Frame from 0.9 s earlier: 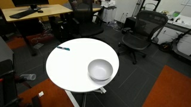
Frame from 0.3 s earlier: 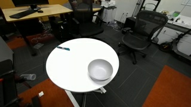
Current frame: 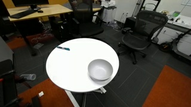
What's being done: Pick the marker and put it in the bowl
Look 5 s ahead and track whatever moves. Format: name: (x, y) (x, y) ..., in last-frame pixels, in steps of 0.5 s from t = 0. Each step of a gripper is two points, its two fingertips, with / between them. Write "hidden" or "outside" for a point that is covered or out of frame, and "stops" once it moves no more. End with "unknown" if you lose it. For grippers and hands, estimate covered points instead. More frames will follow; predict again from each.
gripper: (9, 24)/outside (24, 28)/(19, 21) (32, 33)/(31, 26) (40, 37)/(42, 30) (49, 40)/(51, 33) (55, 42)/(58, 35) (59, 44)/(62, 38) (61, 47)/(64, 41) (62, 49)/(65, 44) (63, 49)/(65, 47) (64, 48)/(65, 47)

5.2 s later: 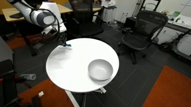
teal marker: (65, 45) (65, 39) (67, 36) (74, 40) (84, 47) (94, 54) (100, 59) (100, 67) (100, 73) stops
gripper: (65, 46)/(66, 45) (66, 40)/(66, 39) (67, 36)/(68, 35) (74, 39)/(74, 38) (83, 45)/(84, 43) (95, 56)/(95, 54) (101, 62)/(102, 60) (103, 65)/(103, 61) (104, 65)/(105, 56) (104, 56)/(105, 47) (93, 42)/(93, 33)

